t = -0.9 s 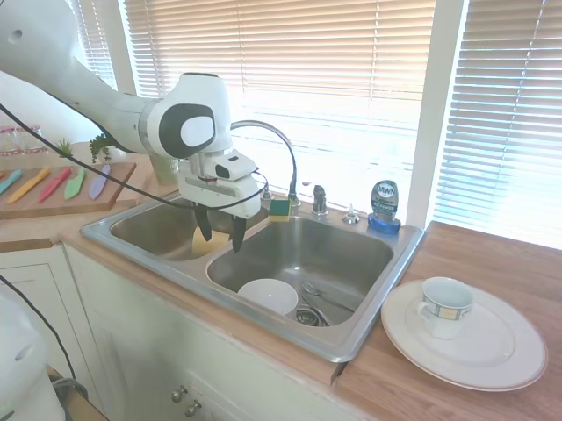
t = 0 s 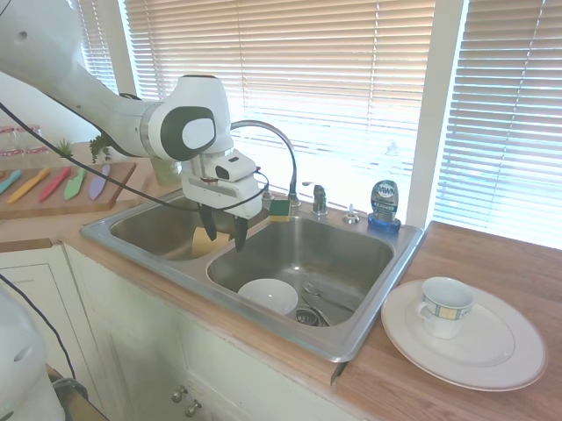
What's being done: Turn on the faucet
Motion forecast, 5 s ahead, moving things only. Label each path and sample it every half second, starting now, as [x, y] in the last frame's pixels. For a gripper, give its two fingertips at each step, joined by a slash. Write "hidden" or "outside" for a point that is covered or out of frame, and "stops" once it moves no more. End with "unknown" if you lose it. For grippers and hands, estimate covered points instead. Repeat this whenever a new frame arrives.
gripper: [242, 250]/[216, 239] [241, 249]/[223, 241] [246, 239]/[240, 237] [272, 221]/[272, 221] [300, 207]/[300, 207] [310, 199]/[310, 199] [316, 186]/[316, 186] [318, 185]/[318, 185] [307, 220]/[307, 220] [280, 240]/[280, 240] [249, 259]/[249, 259]

